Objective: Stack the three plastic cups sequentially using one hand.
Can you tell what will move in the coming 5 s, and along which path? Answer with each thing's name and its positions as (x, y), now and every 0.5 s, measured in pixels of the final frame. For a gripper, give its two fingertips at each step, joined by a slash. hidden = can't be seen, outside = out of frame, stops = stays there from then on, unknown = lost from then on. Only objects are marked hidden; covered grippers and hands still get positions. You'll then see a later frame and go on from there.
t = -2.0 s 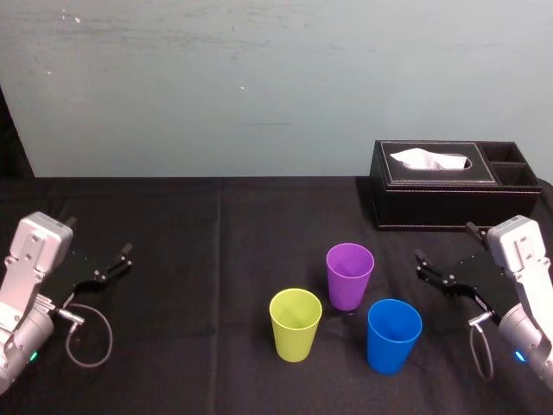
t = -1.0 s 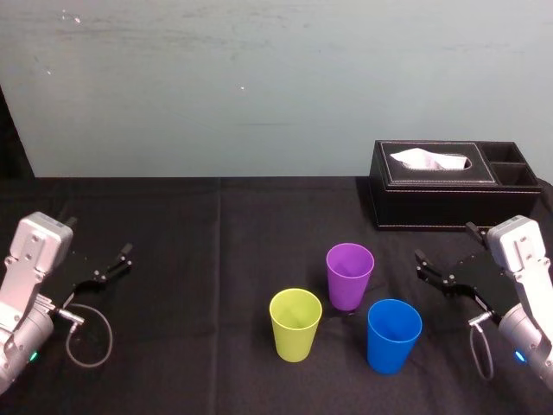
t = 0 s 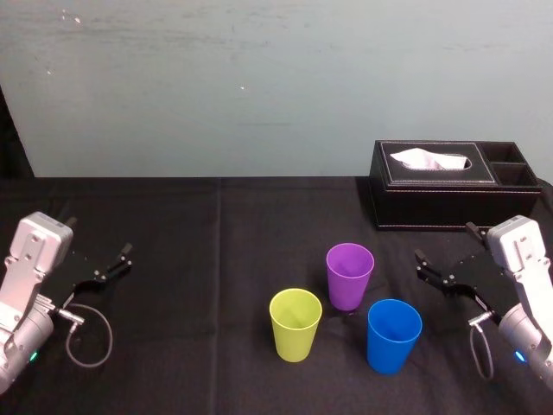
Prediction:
robot's right gripper: (419, 250)/(466, 226) (419, 250)/(466, 226) (421, 246)/(469, 223) (439, 253)/(489, 232) (464, 321)/(512, 299) (428, 392)/(471, 364) (401, 380)/(444, 352) (385, 373)/(427, 345) (374, 367)/(417, 339) (368, 353)/(411, 328) (367, 346)/(411, 323)

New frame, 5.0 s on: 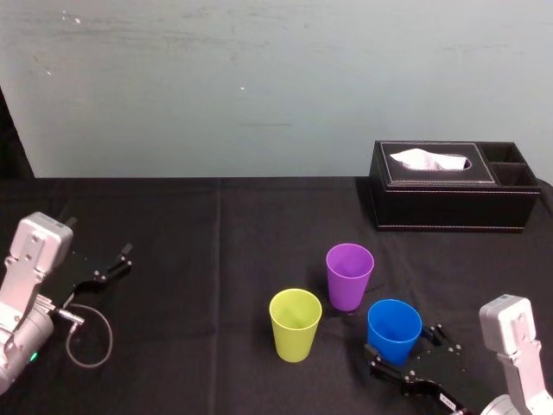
blue plastic cup: (393, 335) (393, 335) (393, 334) (391, 314) (378, 241) (358, 215) (354, 219) (355, 227) (353, 234) (352, 242) (351, 246)
robot's right gripper: (367, 346)/(411, 323) (366, 344)/(411, 321) (372, 341)/(404, 324) (370, 323)/(401, 305) (354, 250)/(385, 230) (336, 221)/(366, 203) (332, 225)/(361, 208) (336, 234)/(365, 217) (337, 241)/(365, 224) (333, 249)/(361, 232) (332, 253)/(361, 236)

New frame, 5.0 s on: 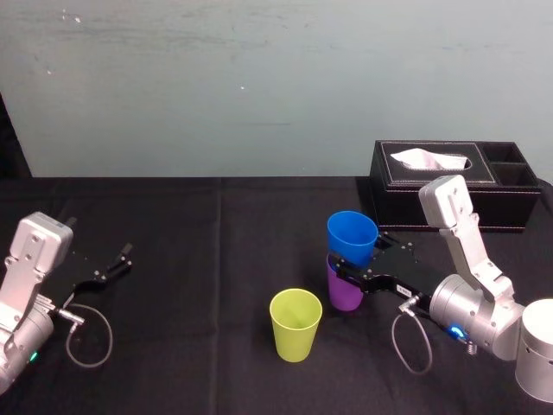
blue plastic cup: (351, 246) (350, 258) (350, 262) (350, 266) stops
robot's right gripper: (332, 253)/(361, 236) (330, 255)/(364, 234) (330, 249)/(370, 224) (338, 251)/(379, 224) (344, 329)/(382, 296) (324, 375)/(361, 337) (306, 376)/(342, 338) (294, 364)/(331, 328) (282, 354)/(319, 321) (276, 347)/(314, 315) (272, 340)/(310, 309)

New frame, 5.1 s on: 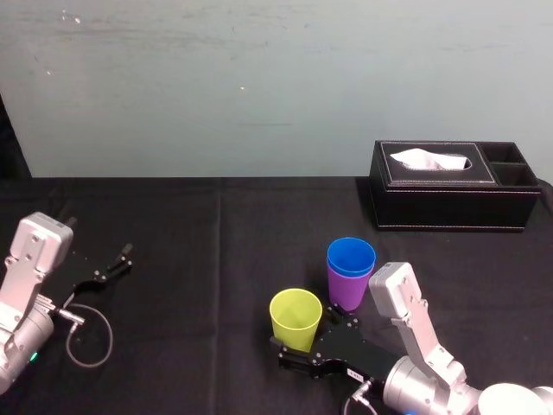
lime green plastic cup: (296, 324) (296, 324) (296, 324) (296, 323) (296, 322) (307, 284) (352, 223) (364, 218) (362, 224) (358, 230) (356, 234)
robot's right gripper: (272, 339)/(310, 308) (268, 338)/(306, 307) (265, 336)/(302, 305) (266, 335)/(301, 305) (271, 329)/(299, 306) (281, 293)/(309, 271) (325, 226)/(356, 210) (341, 218)/(373, 204) (337, 225)/(367, 211) (332, 232)/(363, 218) (330, 239)/(360, 225)

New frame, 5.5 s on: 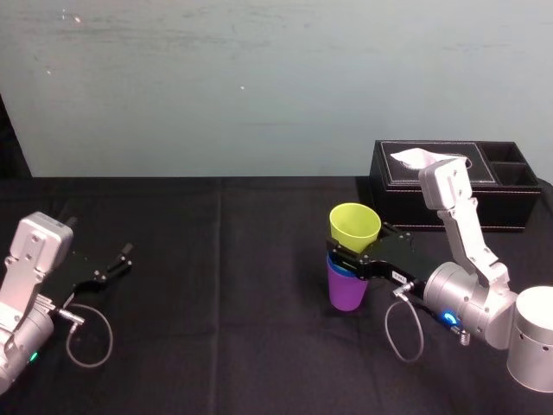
lime green plastic cup: (353, 239) (351, 264) stops
robot's right gripper: (330, 240)/(360, 225) (325, 243)/(367, 223) (340, 216)/(385, 200) (394, 227)/(443, 225) (398, 261)/(447, 260) stops

